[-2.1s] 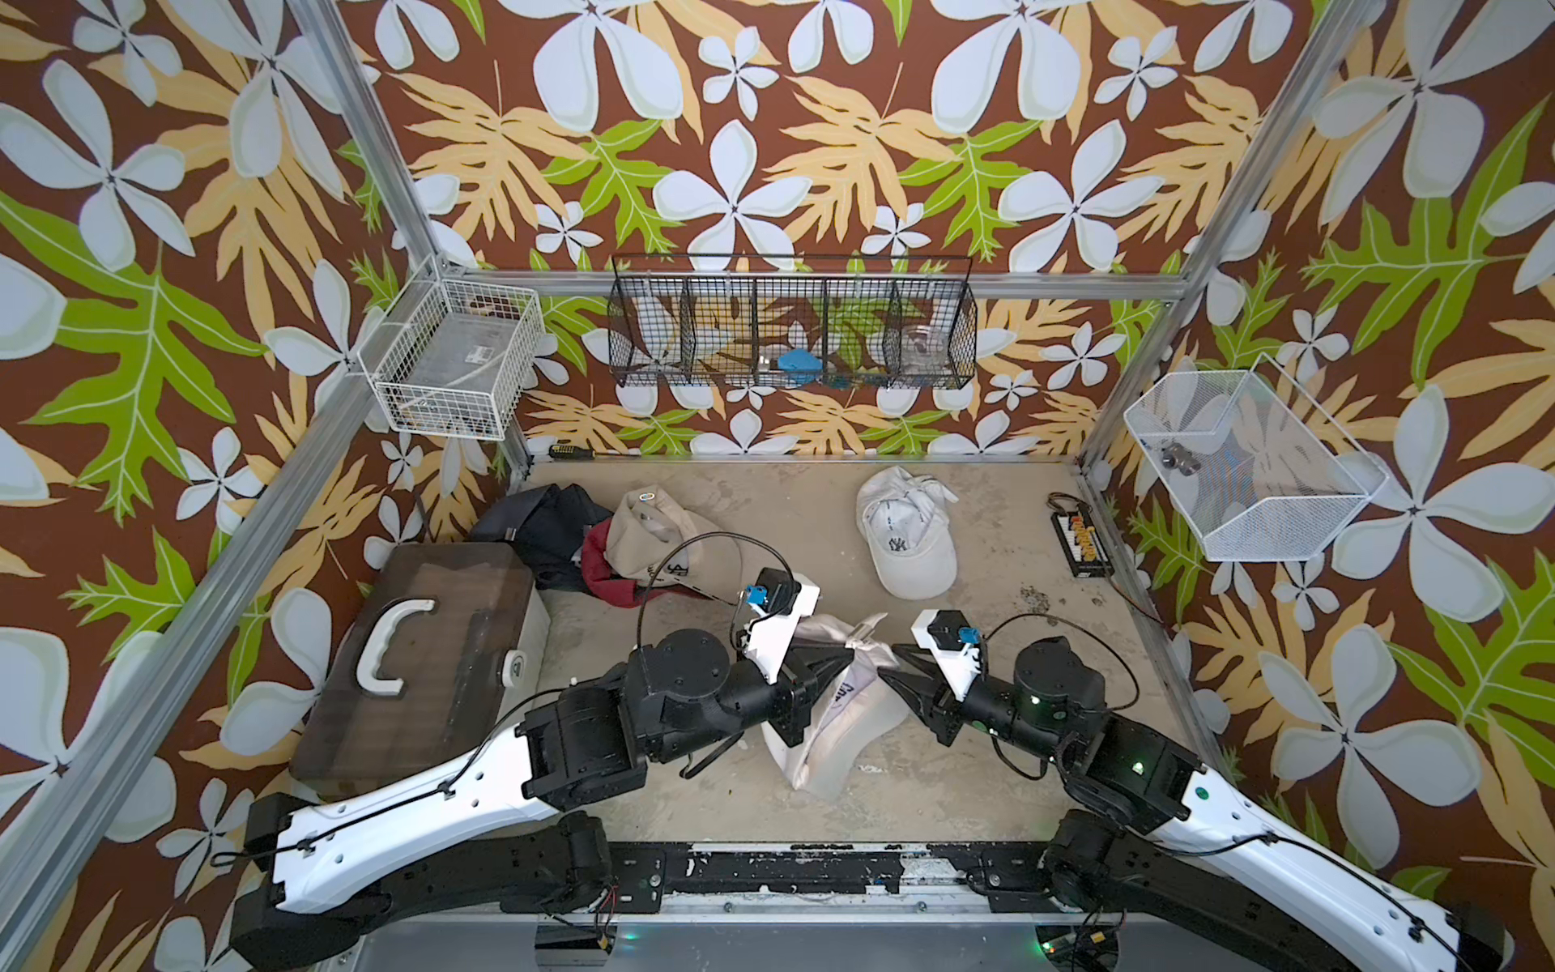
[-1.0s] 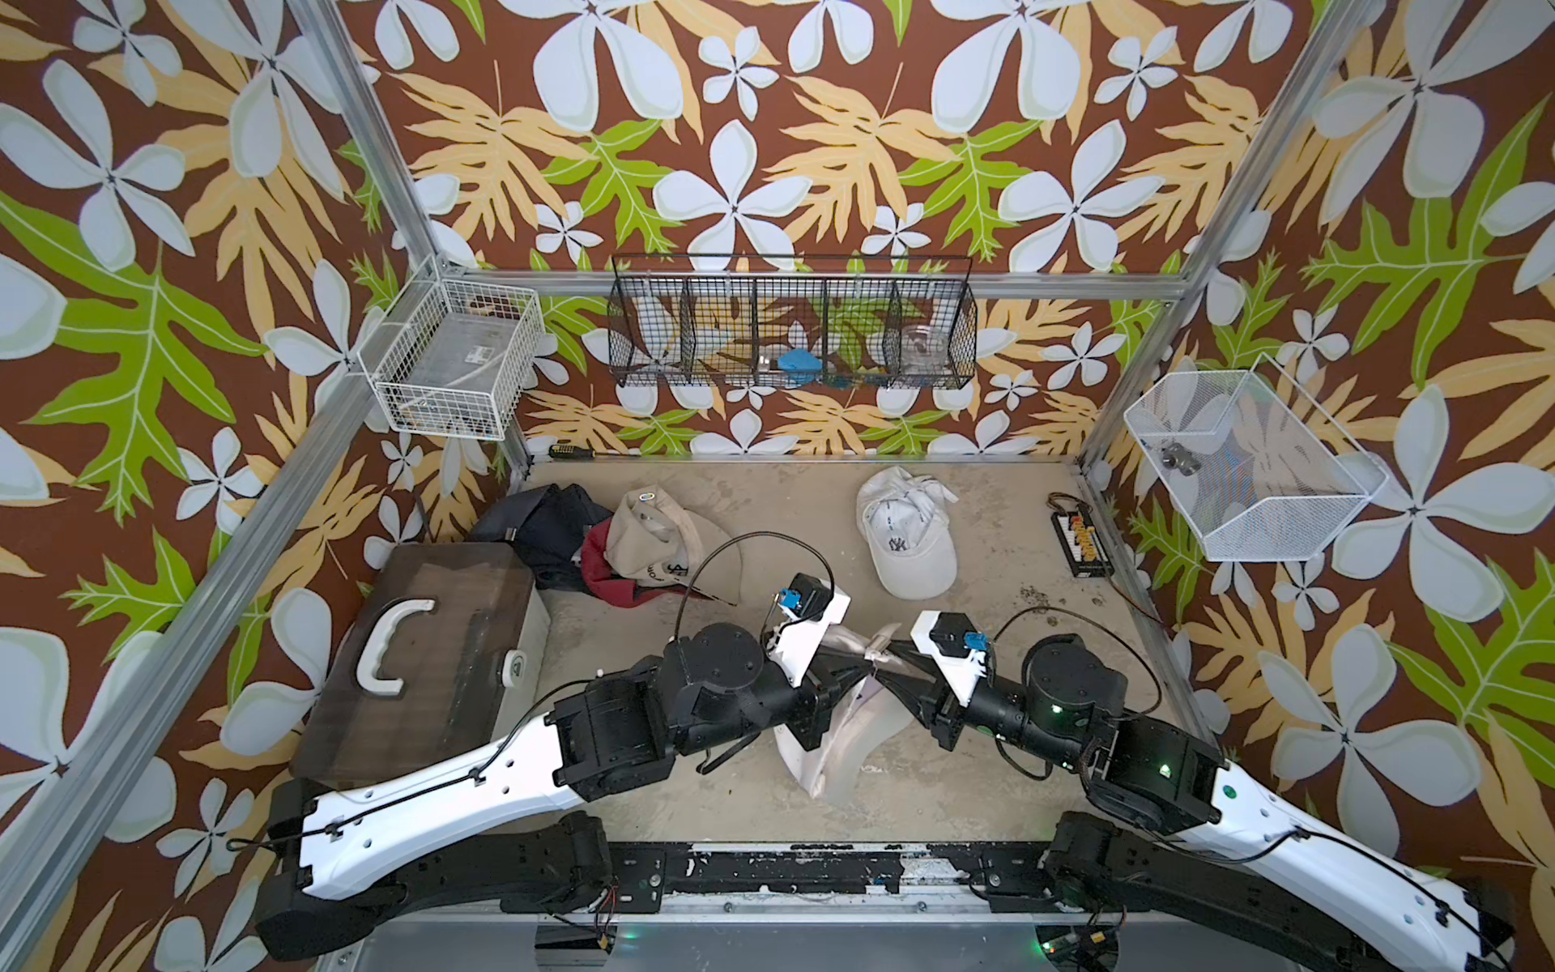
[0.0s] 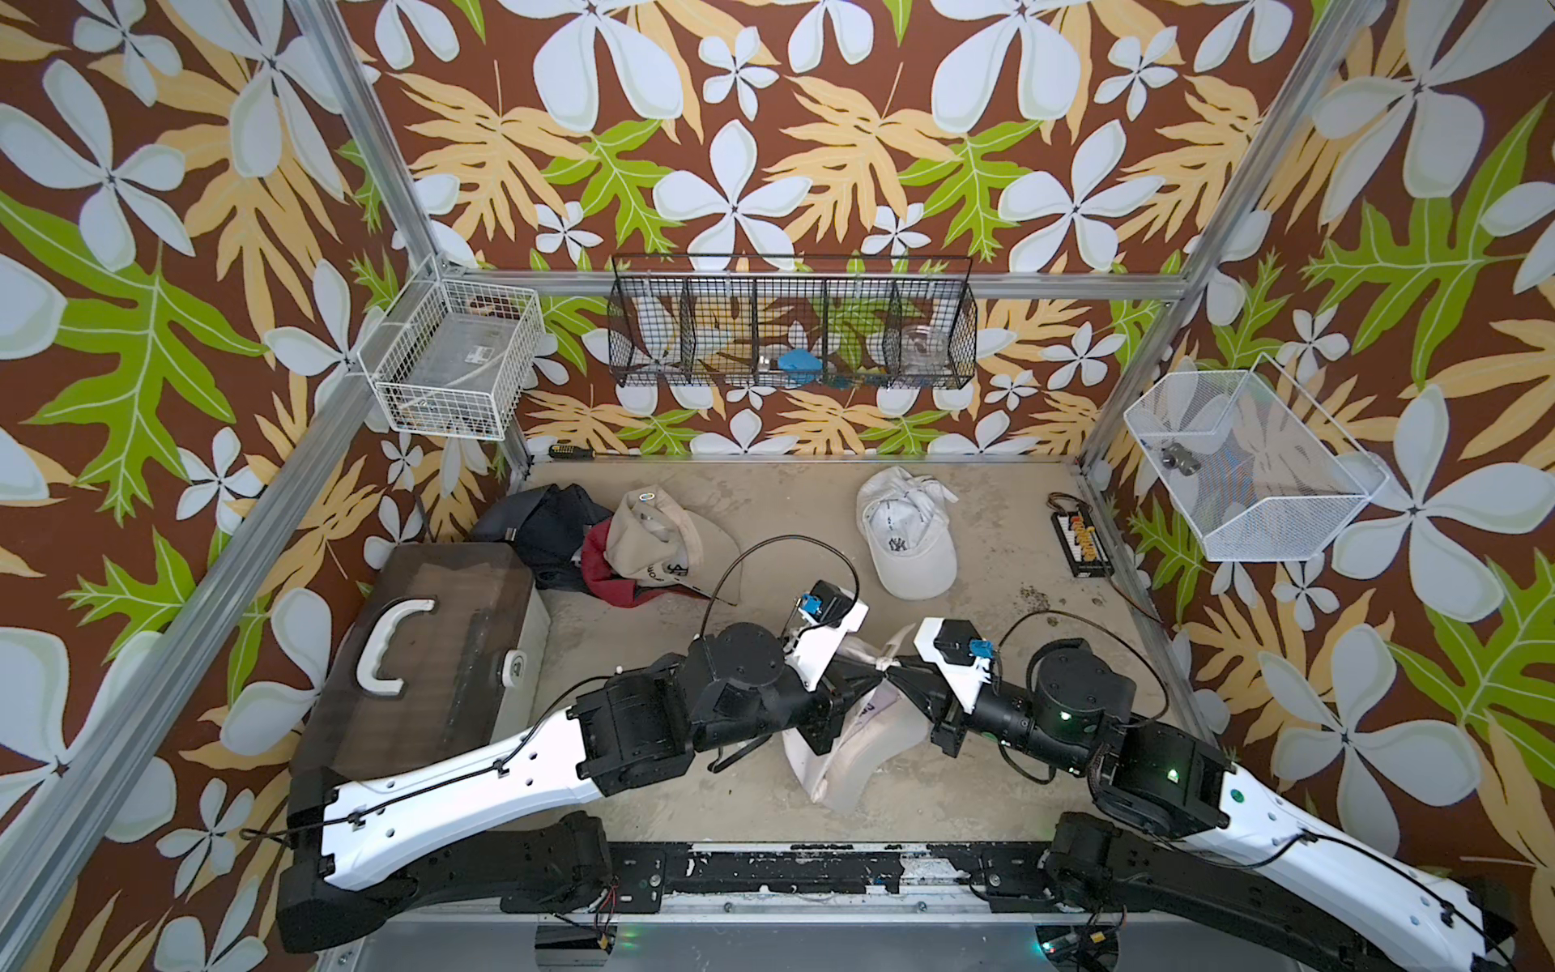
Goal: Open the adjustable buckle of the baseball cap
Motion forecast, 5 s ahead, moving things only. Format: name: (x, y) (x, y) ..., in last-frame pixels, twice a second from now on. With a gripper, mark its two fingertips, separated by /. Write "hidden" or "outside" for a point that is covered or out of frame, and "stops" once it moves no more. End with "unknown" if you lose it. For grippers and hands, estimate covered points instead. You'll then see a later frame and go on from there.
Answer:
cream cap with lettering: (858, 714) (864, 708) (870, 702) (876, 697) (882, 693) (887, 693) (892, 690) (887, 702) (879, 713) (861, 699) (833, 673)
robot's left gripper: (879, 675)/(881, 677) (879, 679)/(881, 681) (879, 685)/(880, 687) (878, 686)/(880, 688) (875, 689)/(877, 691) (870, 690)/(872, 692) (868, 689)/(869, 691) (860, 683)/(861, 684) (856, 664)/(858, 666) (848, 639)/(850, 641) (846, 614)/(848, 615)
robot's right gripper: (878, 667)/(881, 662) (885, 668)/(886, 665) (893, 660)/(895, 658) (903, 653)/(904, 651) (910, 649)/(912, 647) (918, 648)/(920, 646) (928, 643)/(930, 641) (930, 645)/(932, 643) (926, 655)/(928, 653) (931, 657)/(933, 656) (935, 661)/(943, 654)

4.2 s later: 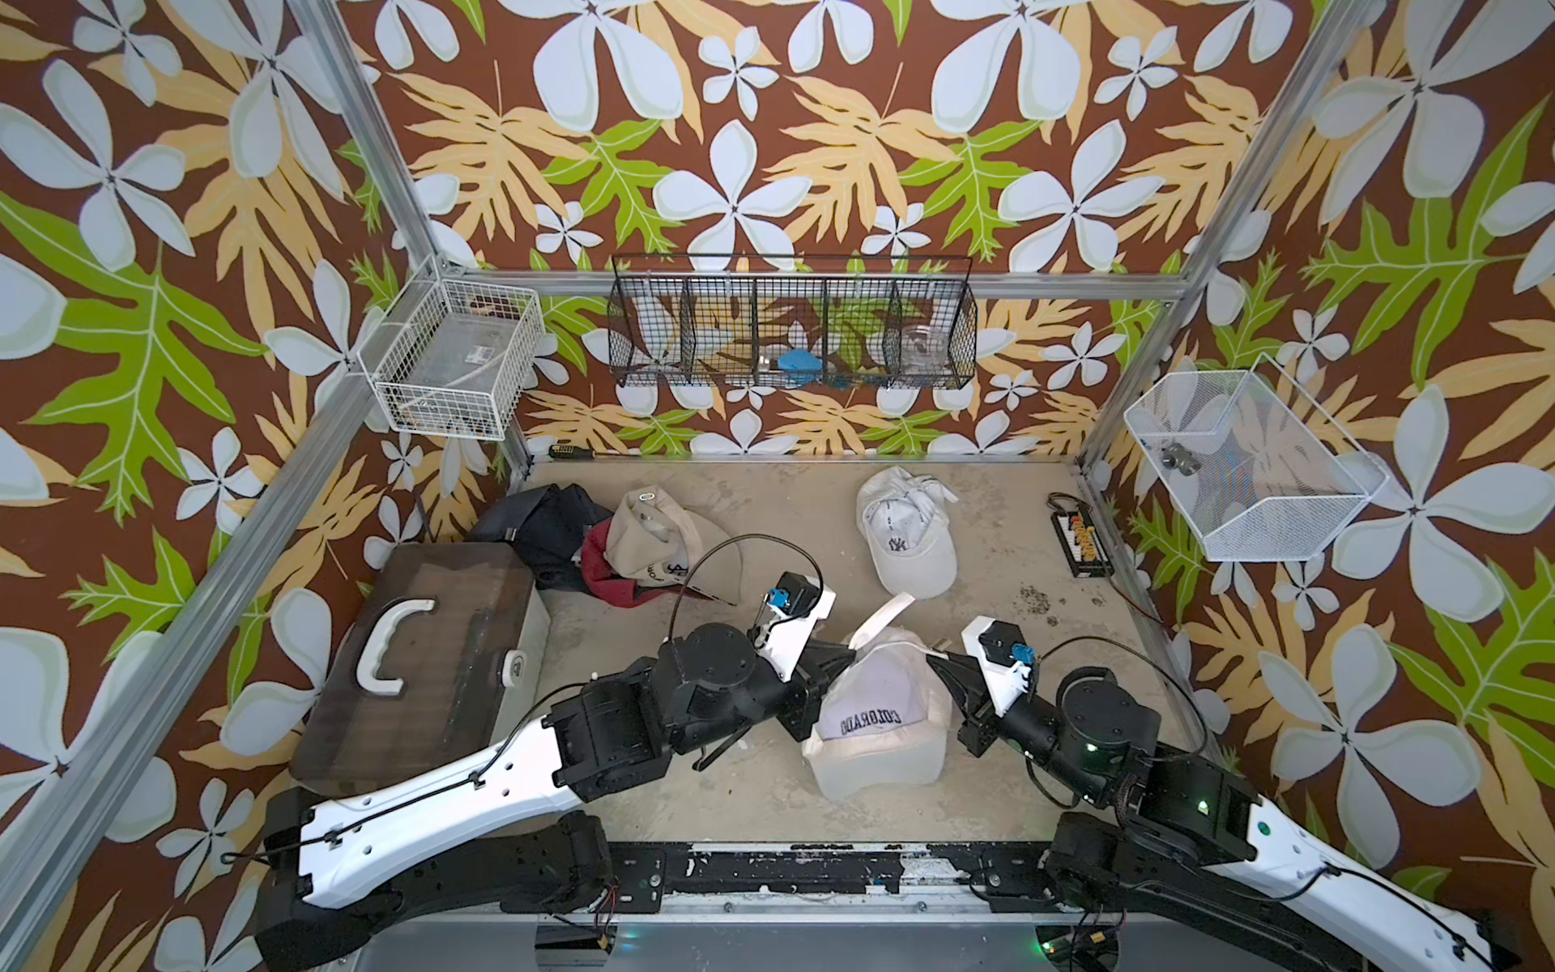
cream cap with lettering: (877, 714) (850, 688) (822, 663) (794, 637) (760, 570) (722, 557) (698, 555) (682, 549) stops
robot's left gripper: (851, 652)/(853, 654) (849, 632)/(850, 634) (840, 595)/(842, 596) (816, 546)/(817, 547) (774, 490)/(776, 491) (710, 474)/(712, 474) (676, 450)/(679, 450) (646, 424)/(649, 424) (613, 432)/(668, 426) (716, 461)/(765, 465) (798, 496)/(842, 505)
robot's right gripper: (927, 657)/(929, 655) (931, 658)/(934, 656) (935, 662)/(953, 647) (947, 659)/(976, 639) (959, 660)/(989, 640) (960, 658)/(990, 639) (962, 658)/(993, 638) (965, 658)/(996, 638) (966, 658)/(997, 638) (977, 655)/(1009, 637) (1001, 648)/(1034, 634)

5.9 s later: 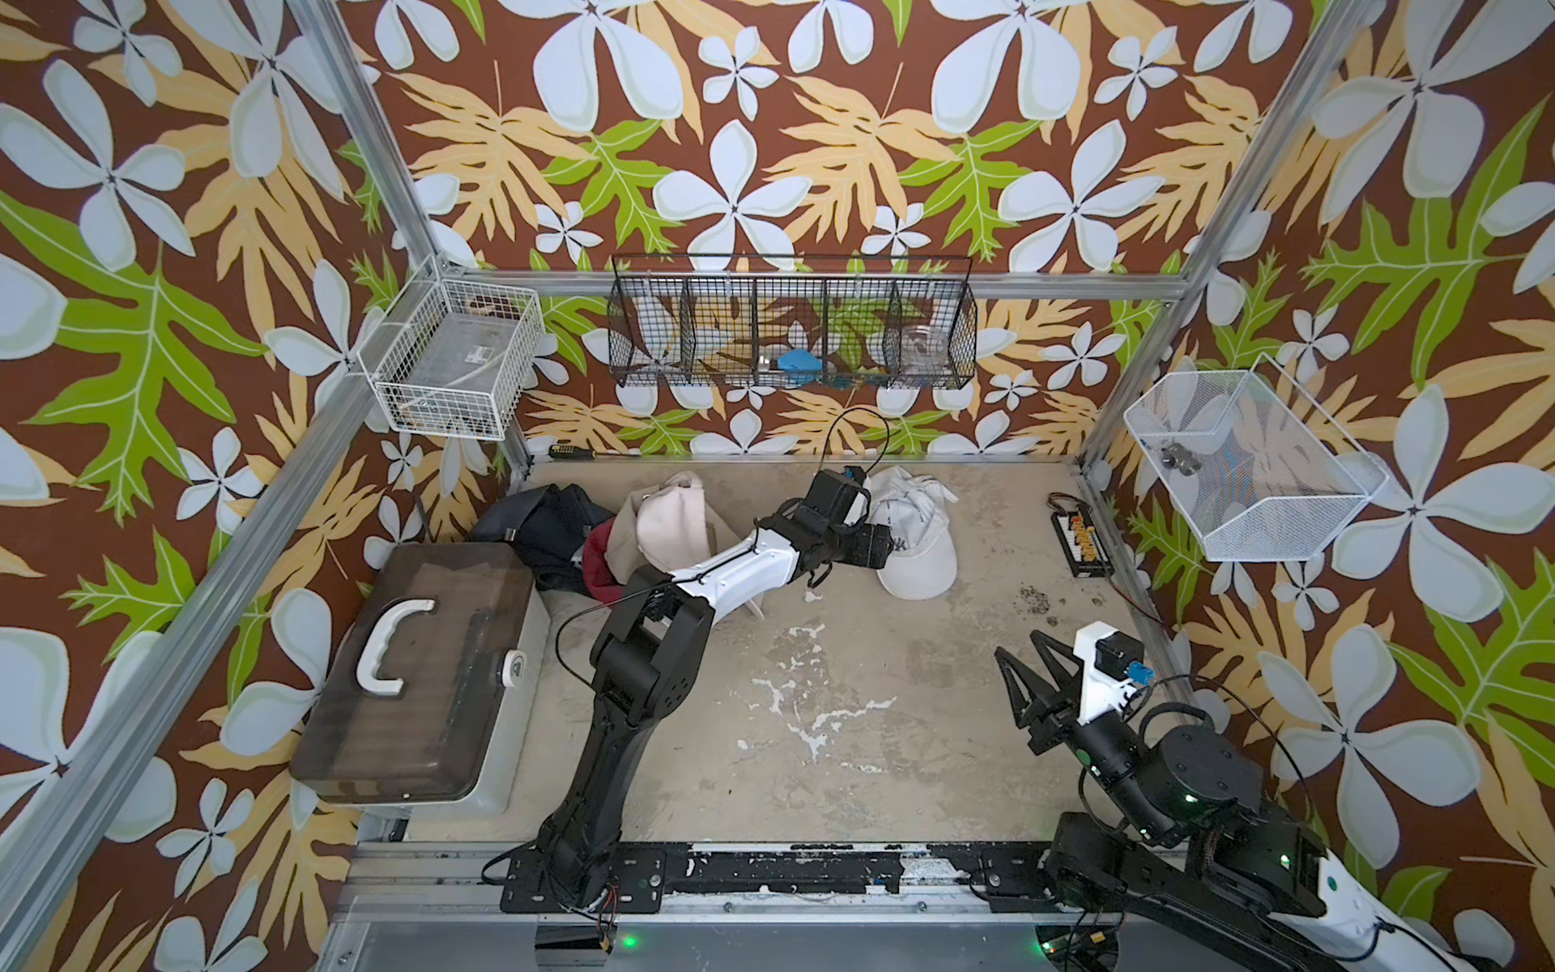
white NY baseball cap: (906, 532) (906, 532) (909, 535) (926, 549) (903, 556) (882, 542) (852, 538) (826, 547) (813, 560) (811, 576) (818, 587)
robot's left gripper: (853, 539)/(894, 546) (862, 553)/(900, 559) (881, 561)/(898, 563) (882, 566)/(885, 566) (856, 575)/(859, 575) (827, 570)/(830, 570) (789, 581)/(792, 582) (762, 596)/(765, 597) (749, 614)/(752, 615) (746, 626)/(749, 627) (751, 635)/(754, 636)
robot's right gripper: (997, 650)/(1030, 635) (998, 651)/(1030, 636) (998, 651)/(1031, 636) (998, 651)/(1031, 636) (999, 649)/(1033, 634) (1002, 647)/(1038, 633) (973, 653)/(1008, 638) (945, 646)/(977, 634) (937, 583)/(954, 581) (917, 584)/(922, 580) (907, 568)/(909, 567)

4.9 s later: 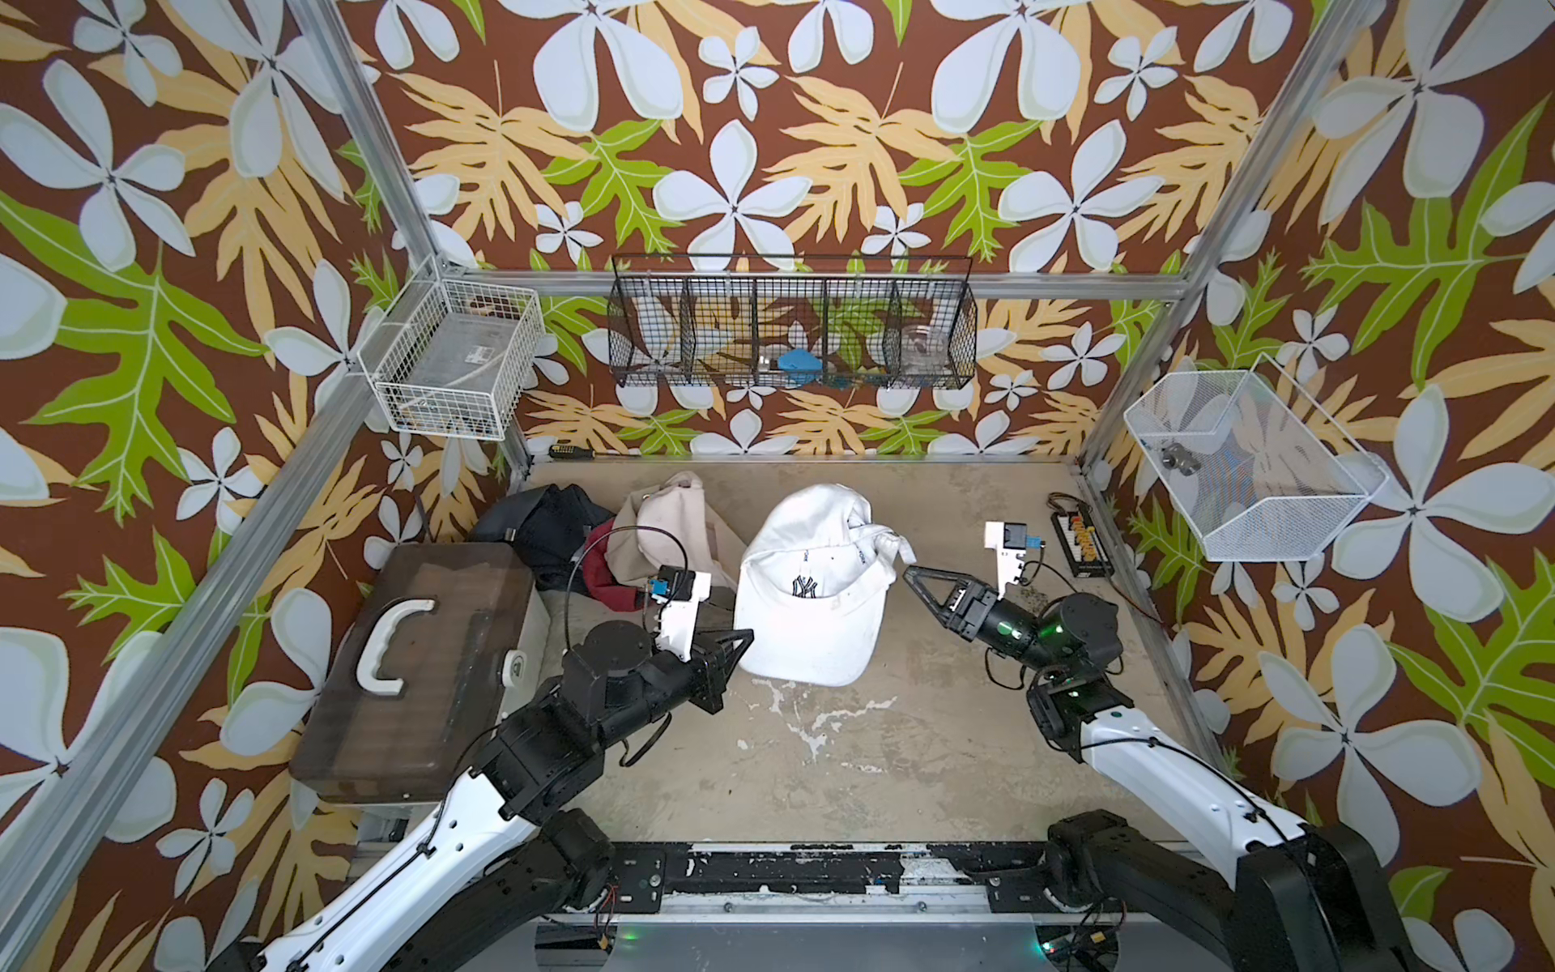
white NY baseball cap: (816, 586) (823, 594) (829, 600) (834, 605) (840, 605) (872, 615) (903, 632) (927, 652) (926, 702) (911, 702) (899, 719)
robot's left gripper: (750, 633)/(752, 635) (758, 642)/(760, 644) (764, 645)/(767, 646) (768, 647)/(771, 648) (769, 648)/(771, 650) (794, 675)/(797, 677) (826, 685)/(830, 688) (836, 683)/(869, 718) (863, 657)/(897, 694) (893, 626)/(934, 669) (907, 607)/(945, 646)
robot's right gripper: (908, 573)/(910, 571) (902, 566)/(903, 565) (898, 570)/(900, 570) (896, 568)/(897, 568) (914, 562)/(915, 560) (948, 546)/(950, 544) (974, 557)/(976, 556) (982, 596)/(984, 594) (967, 635)/(968, 633) (936, 648)/(938, 646) (906, 671)/(907, 668)

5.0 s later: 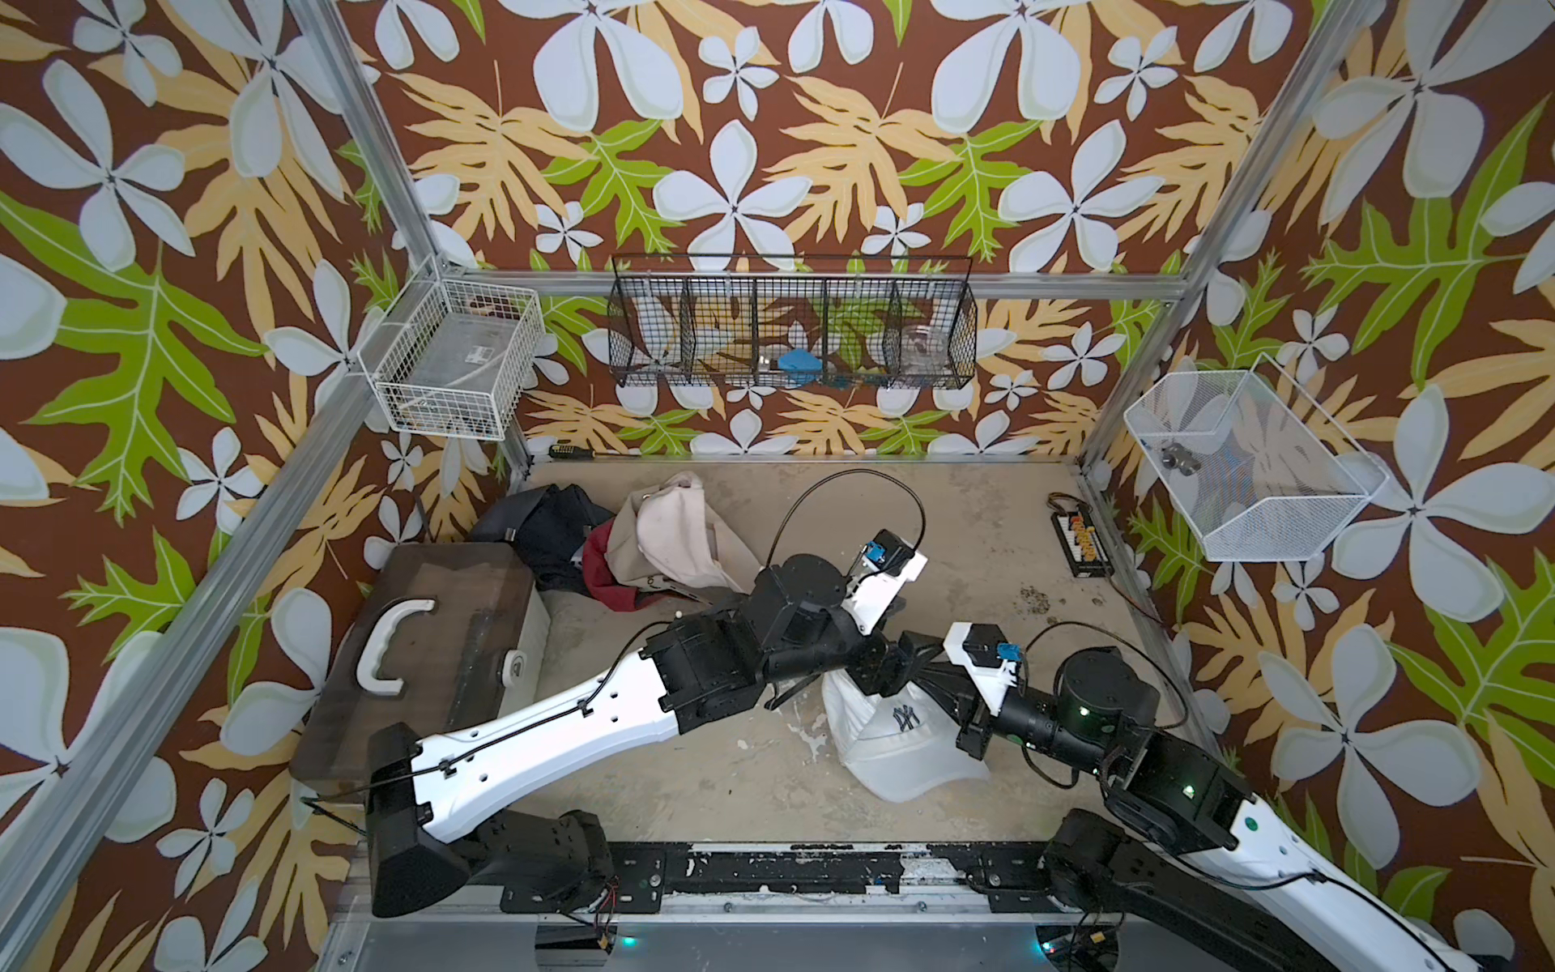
robot's left gripper: (907, 607)/(945, 646) (911, 630)/(941, 667) (912, 636)/(936, 668) (895, 628)/(916, 655) (895, 635)/(915, 663) (901, 643)/(918, 666) (909, 657)/(915, 665) (901, 640)/(921, 673) (908, 655)/(922, 682) (911, 667)/(921, 689) (919, 685)/(920, 687)

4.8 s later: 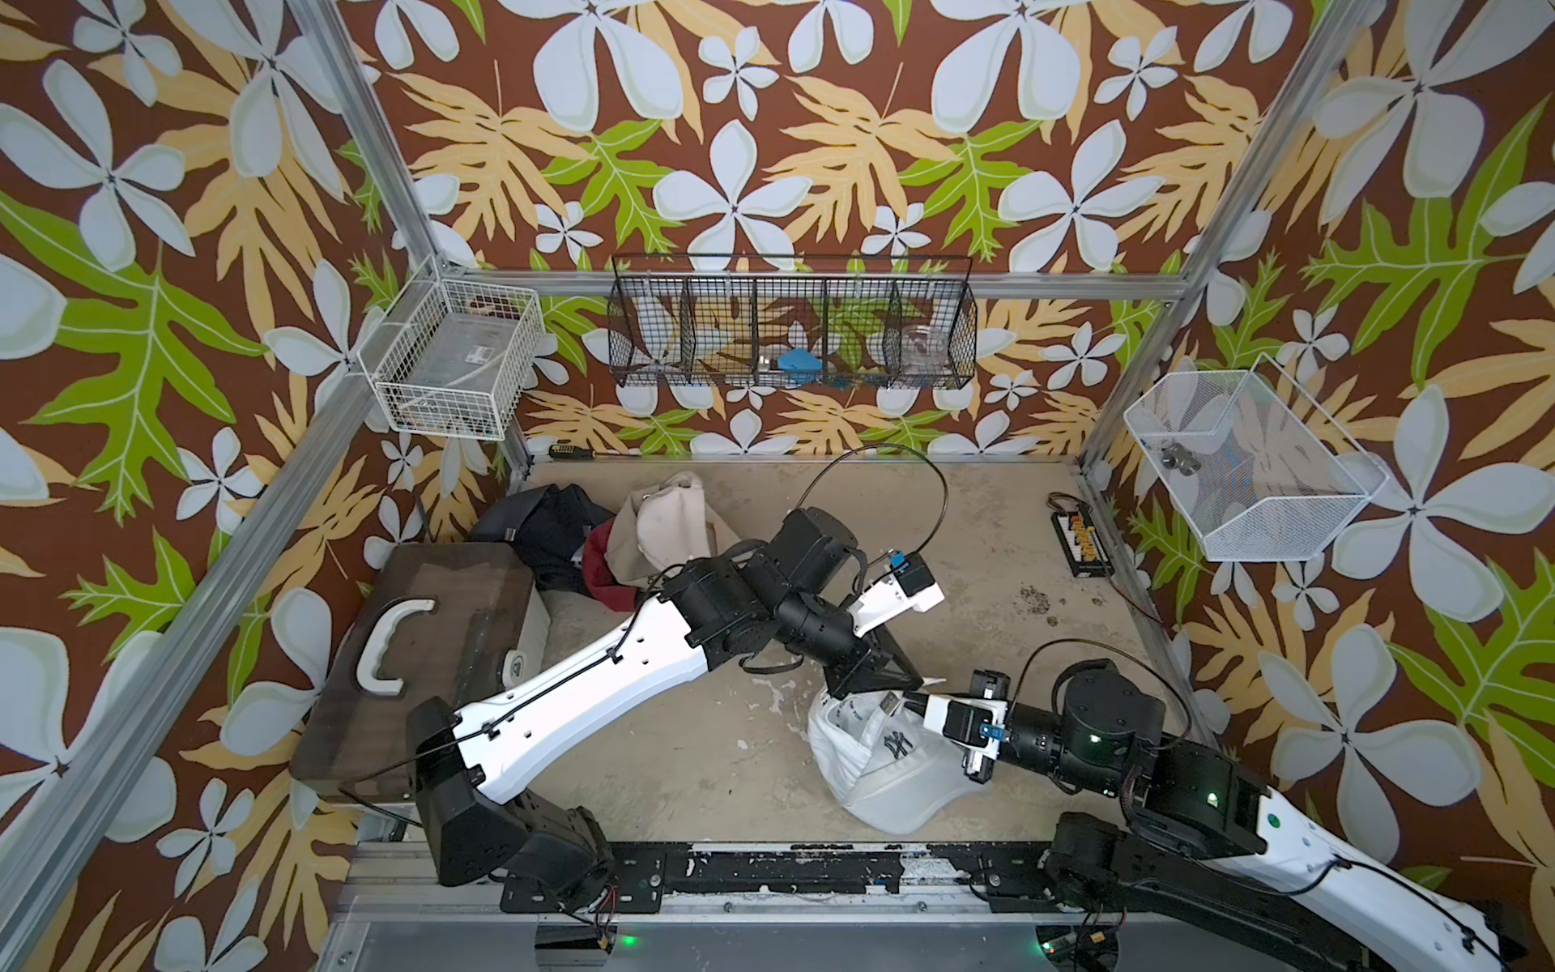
white NY baseball cap: (884, 748) (889, 736) (898, 722) (916, 695) stops
robot's left gripper: (918, 683)/(920, 688) (913, 673)/(914, 676) (903, 669)/(904, 672) (868, 644)/(881, 675) (849, 622)/(878, 669) (874, 624)/(903, 669) (890, 620)/(917, 660) (901, 627)/(922, 658) (913, 638)/(918, 645) stops
robot's right gripper: (898, 698)/(899, 695) (903, 684)/(904, 681) (919, 658)/(920, 655) (935, 633)/(937, 630) stops

